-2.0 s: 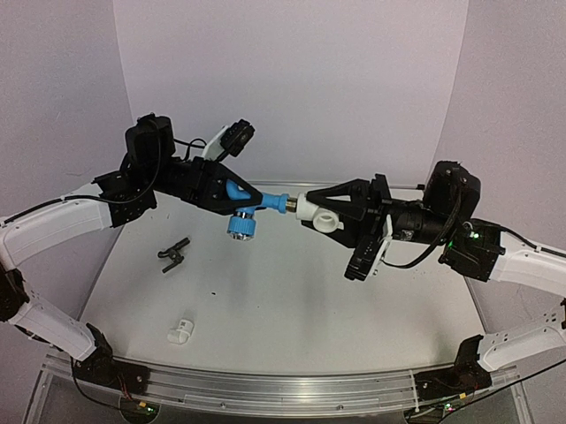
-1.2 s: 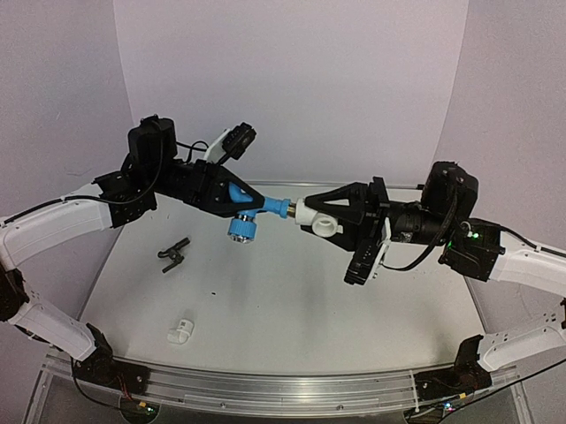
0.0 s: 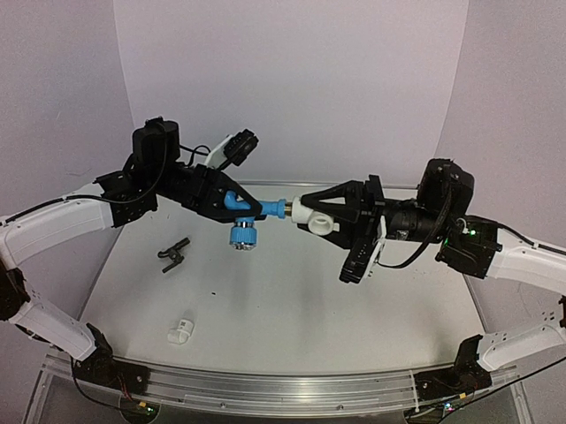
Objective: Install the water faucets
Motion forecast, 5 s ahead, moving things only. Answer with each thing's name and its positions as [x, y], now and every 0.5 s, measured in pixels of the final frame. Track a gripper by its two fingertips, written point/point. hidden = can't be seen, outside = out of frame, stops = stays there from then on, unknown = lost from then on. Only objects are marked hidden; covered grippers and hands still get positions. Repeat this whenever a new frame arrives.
blue plastic faucet: [252, 217] [250, 218] [251, 215] [250, 214] [250, 214] [249, 214] [248, 215] [248, 216] [245, 218] [240, 217] [236, 215]
white pipe elbow fitting: [312, 216] [312, 217] [311, 209] [311, 207] [310, 206] [310, 201] [308, 200] [305, 200] [302, 202] [297, 203] [300, 195]
left gripper: [261, 209]/[266, 216] [260, 211]/[265, 218] [260, 208]/[266, 214] [259, 207]/[266, 213] [259, 207]/[265, 213] [258, 208]/[263, 212] [256, 209]/[261, 212] [256, 212]/[260, 214] [254, 215]/[257, 212] [247, 217]/[249, 208] [244, 214]/[245, 203]
right gripper: [301, 200]/[297, 225] [300, 201]/[296, 228] [300, 192]/[296, 222] [299, 189]/[295, 221] [299, 189]/[294, 222] [298, 186]/[293, 218] [296, 187]/[292, 218] [294, 189]/[289, 217] [292, 192]/[286, 215] [287, 196]/[281, 211] [289, 189]/[283, 202]

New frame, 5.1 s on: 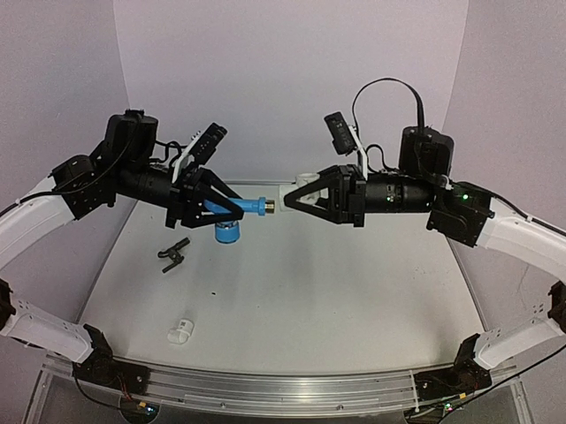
blue plastic faucet: [235, 215] [243, 211] [255, 207] [261, 218] [266, 227] [268, 231] [268, 231] [270, 225] [267, 219] [268, 224] [266, 227]
white pipe elbow fitting: [301, 193] [334, 191] [340, 231] [339, 230] [336, 228] [333, 230] [333, 232] [333, 231] [327, 220] [326, 224] [325, 228]
left gripper: [243, 214]/[244, 202] [250, 206]/[252, 201] [263, 197]/[269, 205] [270, 208]/[276, 218] [276, 217]/[280, 227] [278, 222]/[282, 232] [280, 222]/[282, 232] [283, 215]/[285, 225] [278, 209]/[281, 217] [277, 214]/[281, 224] [277, 218]/[280, 227]
right gripper: [290, 187]/[284, 201] [321, 177]/[317, 206] [325, 215]/[324, 241] [327, 219]/[322, 238] [323, 218]/[319, 235] [321, 221]/[317, 237] [321, 223]/[317, 239] [321, 221]/[317, 238] [316, 209]/[311, 225] [315, 213]/[310, 229] [314, 217]/[310, 234]

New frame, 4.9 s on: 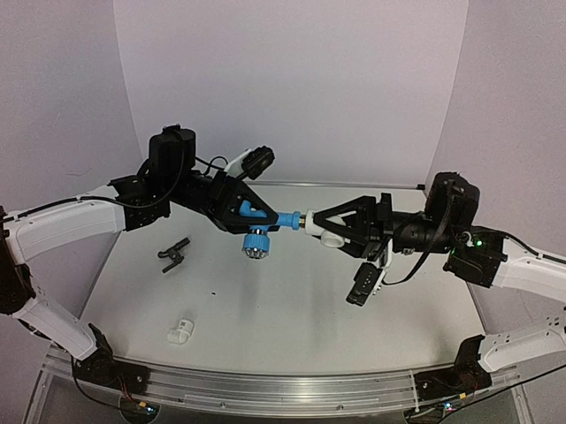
blue plastic faucet: [266, 227] [265, 225] [266, 225] [266, 225] [265, 223] [262, 222] [258, 224] [254, 222] [254, 214] [271, 200] [288, 188]
white pipe elbow fitting: [325, 228] [326, 226] [326, 224] [326, 220] [325, 213] [322, 207] [317, 210] [313, 207] [312, 200] [329, 194] [347, 191]
left gripper: [277, 218]/[280, 227] [276, 216]/[279, 225] [276, 216]/[279, 225] [276, 216]/[280, 225] [275, 215]/[279, 222] [271, 216]/[275, 220] [268, 222]/[270, 219] [264, 221]/[264, 213] [260, 215]/[259, 202] [246, 190]/[248, 191] [231, 161]/[238, 183]
right gripper: [314, 217]/[310, 234] [314, 212]/[310, 234] [315, 206]/[310, 234] [315, 203]/[310, 233] [315, 198]/[309, 229] [311, 195]/[305, 224] [306, 200]/[300, 221] [302, 199]/[297, 215] [301, 194]/[295, 206] [318, 183]/[313, 204] [336, 175]/[331, 207]

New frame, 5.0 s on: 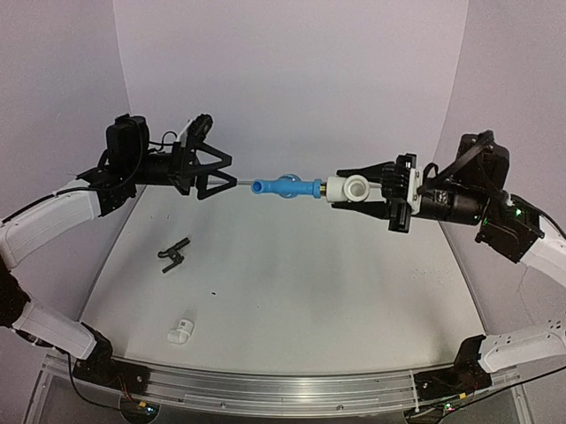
blue plastic faucet: [288, 186] [283, 205] [275, 208] [272, 199] [258, 184] [244, 192] [265, 164] [277, 185] [279, 223] [278, 230] [272, 233]
white pipe elbow fitting: [348, 189] [339, 215] [330, 220] [328, 208] [317, 193] [304, 199] [328, 172] [339, 190] [339, 223] [338, 230] [329, 230]
left gripper: [231, 161]/[237, 182] [245, 177]/[251, 201] [264, 201]/[258, 217] [263, 204]/[261, 210] [248, 197]/[247, 190] [235, 209]/[230, 195] [229, 200]/[226, 179] [240, 175]/[235, 181] [257, 188]/[261, 207] [259, 196]/[263, 220] [263, 209]/[267, 223]
right gripper: [337, 173]/[332, 205] [326, 198]/[325, 227] [317, 204]/[317, 232] [317, 192]/[312, 223] [306, 181]/[301, 206] [293, 190]/[287, 208] [318, 160]/[310, 188] [328, 173]/[323, 203] [327, 207]/[324, 234] [325, 216]/[323, 239] [317, 216]/[316, 239]

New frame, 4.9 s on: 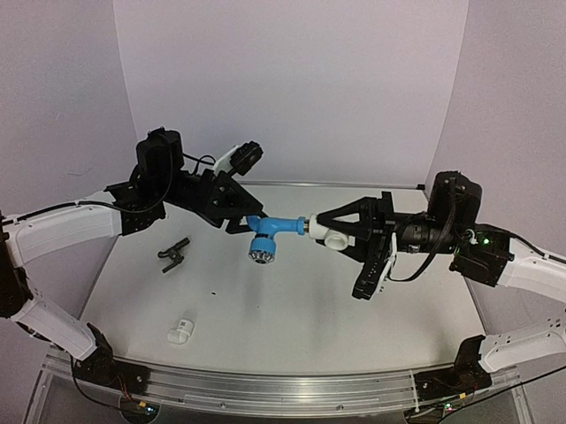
blue plastic faucet: [272, 235] [270, 220] [263, 215] [253, 217] [260, 200] [273, 177] [284, 159] [281, 195] [272, 207] [265, 210] [259, 206]
white pipe elbow fitting: [329, 231] [330, 217] [323, 204] [313, 204] [321, 191] [334, 175] [346, 162] [343, 203] [334, 213] [327, 214] [324, 208]
left gripper: [263, 208]/[268, 223] [263, 217]/[261, 219] [257, 218]/[245, 198] [249, 226]/[236, 203] [245, 213]/[235, 196] [241, 195]/[236, 185] [239, 179]/[238, 177] [260, 194]/[256, 207] [261, 196]/[260, 205] [259, 198]/[259, 197] [257, 199]/[251, 186]
right gripper: [317, 218]/[316, 240] [318, 200]/[315, 229] [311, 189]/[307, 220] [300, 193]/[297, 216] [309, 180]/[304, 204] [322, 162]/[316, 190] [334, 147]/[327, 179] [329, 185]/[328, 218] [320, 196]/[320, 229] [313, 198]/[314, 231] [310, 194]/[309, 227]

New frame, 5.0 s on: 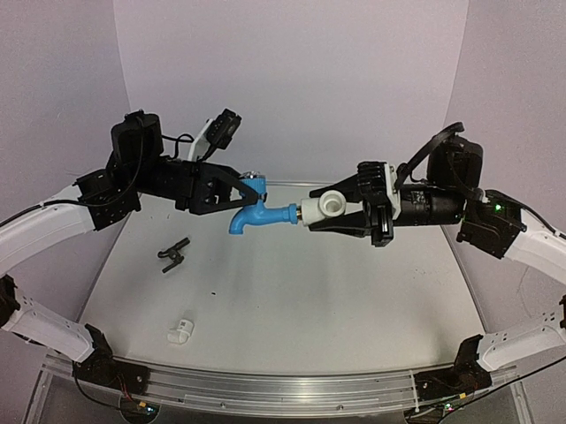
blue plastic faucet: [259, 206] [251, 208] [243, 211] [248, 203] [286, 202] [294, 216] [291, 220] [282, 227] [279, 220] [274, 214] [268, 209]
white pipe elbow fitting: [324, 208] [315, 208] [303, 207] [306, 199] [346, 199] [355, 215] [354, 217] [341, 222] [339, 217] [335, 206] [330, 195]
left gripper: [257, 199]/[251, 185] [251, 206]/[241, 186] [239, 216]/[229, 189] [231, 226]/[230, 193] [257, 195]/[257, 190] [258, 182]/[270, 200] [261, 183]/[270, 206] [269, 198]/[272, 217] [271, 210]/[270, 222] [268, 211]/[261, 209] [264, 210]/[252, 192]
right gripper: [310, 193]/[309, 227] [302, 197]/[301, 225] [290, 199]/[290, 217] [294, 190]/[293, 209] [333, 184]/[330, 211] [343, 199]/[340, 225] [342, 202]/[337, 226] [328, 208]/[326, 231] [326, 201]/[323, 226] [322, 191]/[319, 219] [316, 181]/[314, 212]

